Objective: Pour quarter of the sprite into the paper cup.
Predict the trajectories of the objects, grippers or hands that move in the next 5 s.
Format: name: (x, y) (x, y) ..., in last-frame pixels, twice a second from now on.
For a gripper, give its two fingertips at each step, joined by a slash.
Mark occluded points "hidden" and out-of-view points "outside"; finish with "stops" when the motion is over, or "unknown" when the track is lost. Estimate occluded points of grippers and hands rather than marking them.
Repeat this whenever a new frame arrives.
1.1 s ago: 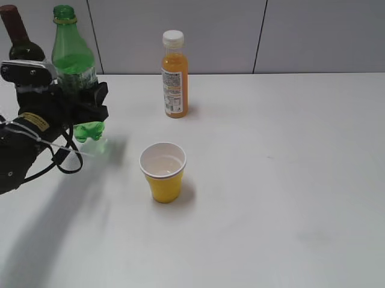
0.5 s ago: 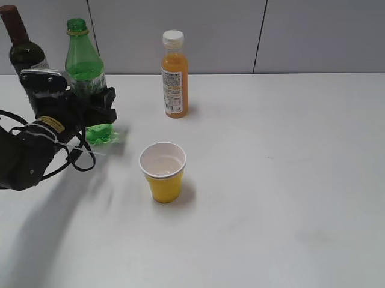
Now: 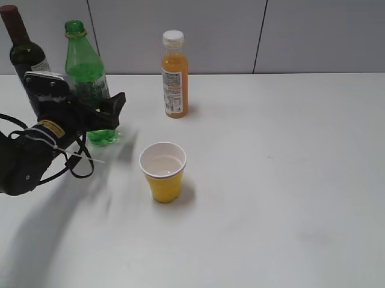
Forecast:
robot's left gripper: (91, 90)/(122, 98) (62, 90)/(98, 96) (23, 78)/(64, 83) outside/(23, 84) outside outside stops

